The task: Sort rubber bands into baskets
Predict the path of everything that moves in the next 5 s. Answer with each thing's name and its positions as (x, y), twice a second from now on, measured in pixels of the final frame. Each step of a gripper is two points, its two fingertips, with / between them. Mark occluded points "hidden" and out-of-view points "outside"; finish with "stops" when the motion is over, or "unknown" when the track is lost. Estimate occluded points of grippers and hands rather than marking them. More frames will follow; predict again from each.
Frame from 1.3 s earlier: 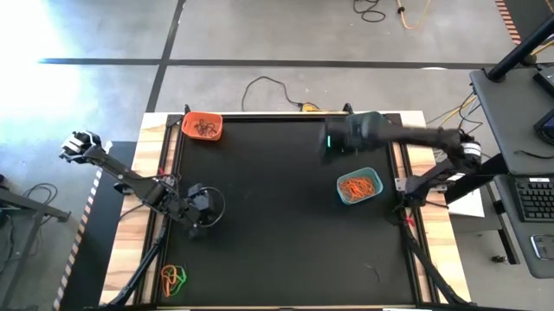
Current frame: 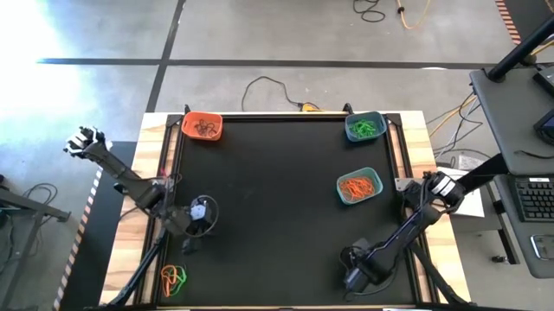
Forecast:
left gripper: (199, 242)/(210, 232) (199, 241)/(210, 231) (200, 240)/(210, 229) (200, 239)/(209, 227) (203, 239)/(212, 227) (207, 239)/(215, 227) (222, 227)/(228, 214) (249, 207)/(252, 193) (262, 200)/(263, 191) (263, 193)/(264, 189) (255, 178)/(256, 175)
right gripper: (371, 278)/(364, 270) (345, 263)/(339, 257) (318, 249)/(314, 244) (292, 234)/(290, 231) (282, 220)/(281, 213) (273, 205)/(272, 195) (276, 204)/(275, 189) (289, 217)/(288, 198) (294, 220)/(293, 202) (304, 212)/(302, 195) (313, 192)/(312, 176)

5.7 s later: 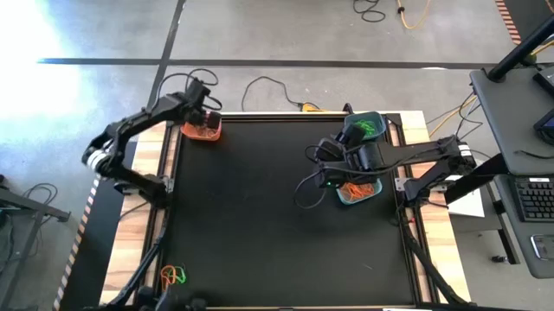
left gripper: (207, 124)/(205, 121) (209, 128)/(202, 121) (211, 154)/(205, 144) (211, 193)/(213, 183) (212, 233)/(221, 221) (178, 270)/(191, 263) (172, 279)/(186, 275) (172, 281)/(181, 279) (180, 279)/(183, 278) (228, 255)/(230, 252) (276, 212)/(276, 208)
right gripper: (313, 171)/(313, 157) (313, 162)/(314, 148) (310, 164)/(310, 150) (304, 175)/(304, 160) (299, 185)/(297, 170) (281, 193)/(278, 175) (271, 219)/(267, 205) (263, 223)/(263, 211) (261, 213)/(268, 200) (281, 206)/(287, 193) (299, 221)/(302, 206)

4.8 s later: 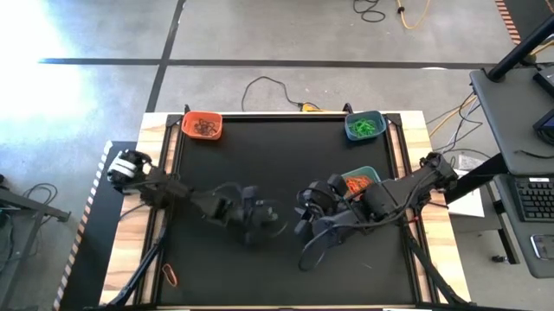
green rubber band: hidden (280, 196) (266, 187) (261, 184) hidden hidden hidden hidden hidden hidden hidden
green rubber band: hidden (283, 196) (269, 194) (264, 193) hidden hidden hidden hidden hidden hidden hidden
left gripper: (274, 220)/(274, 217) (279, 199)/(280, 195) (262, 195)/(263, 185) (241, 196)/(242, 183) (229, 201)/(231, 189) (225, 209)/(229, 197) (221, 216)/(226, 205) stops
right gripper: (294, 212)/(299, 198) (306, 235)/(307, 219) (293, 227)/(292, 212) (276, 208)/(275, 194) (266, 197)/(265, 183) (261, 194)/(260, 180) (256, 191)/(255, 178) (255, 188)/(255, 178) (255, 186)/(255, 180) (256, 182)/(256, 179) (257, 178)/(257, 175)

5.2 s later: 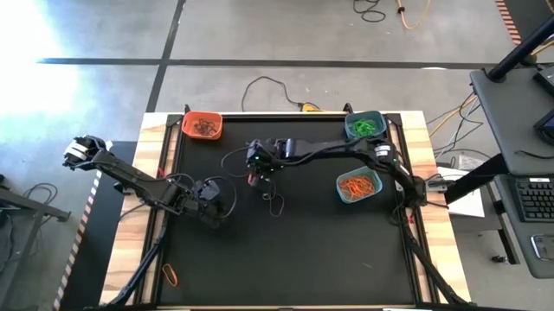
orange rubber band: (253, 178) hidden (339, 223) (349, 232) (354, 232) hidden hidden hidden hidden (356, 186) (356, 186)
green rubber band: hidden (305, 185) (347, 223) (359, 232) (364, 235) (364, 236) (365, 235) (366, 235) (366, 235) (365, 234) (356, 232)
left gripper: (223, 217)/(229, 206) (225, 215)/(230, 204) (226, 214)/(231, 203) (226, 214)/(231, 203) (226, 214)/(231, 203) (229, 213)/(234, 202) (234, 211)/(239, 200) (239, 209)/(244, 197) stops
right gripper: (258, 176)/(258, 173) (294, 183)/(293, 179) (338, 219)/(336, 216) (349, 229)/(348, 226) (355, 231)/(353, 229) (355, 222)/(353, 218) (355, 208)/(353, 202) (355, 195)/(353, 185) (357, 206)/(355, 199) (360, 224)/(357, 220) (351, 205)/(349, 202)

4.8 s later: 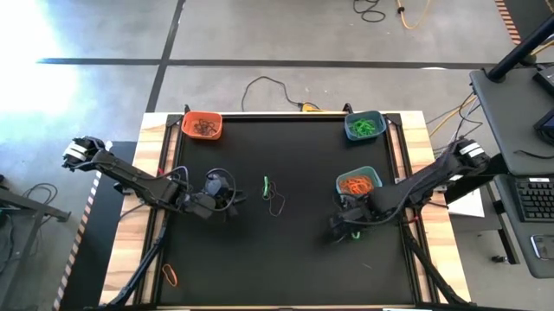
green rubber band: (356, 232) hidden (363, 129) (362, 129) (362, 130) (362, 130) (362, 130) (362, 130) (362, 130) (362, 130) hidden
right gripper: (354, 229)/(351, 226) (345, 169)/(345, 166) (360, 127)/(362, 124) (357, 129)/(361, 122) (343, 134)/(348, 123) (302, 162)/(304, 150) (271, 183)/(271, 171) (264, 186)/(264, 177) (265, 184)/(265, 179) (265, 171)/(265, 168) (297, 146)/(298, 143)

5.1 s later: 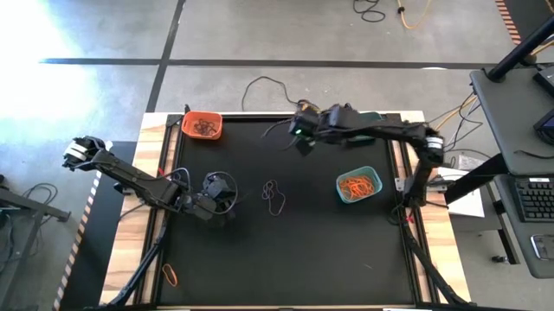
left gripper: (242, 204)/(250, 193) (242, 204)/(250, 193) (242, 204)/(250, 193) (242, 204)/(250, 193) (242, 204)/(250, 193) (242, 204)/(250, 193) (242, 204)/(250, 193) (243, 204)/(251, 193) (250, 202)/(250, 193) (266, 206)/(267, 194) (276, 200)/(278, 188)
right gripper: (305, 141)/(306, 137) (347, 131)/(349, 128) (360, 128)/(361, 124) (360, 128)/(364, 123) (357, 130)/(363, 121) (354, 129)/(360, 119) (324, 162)/(326, 150) (300, 189)/(305, 178) (291, 194)/(295, 185) (296, 183)/(299, 172) (332, 179)/(334, 168)

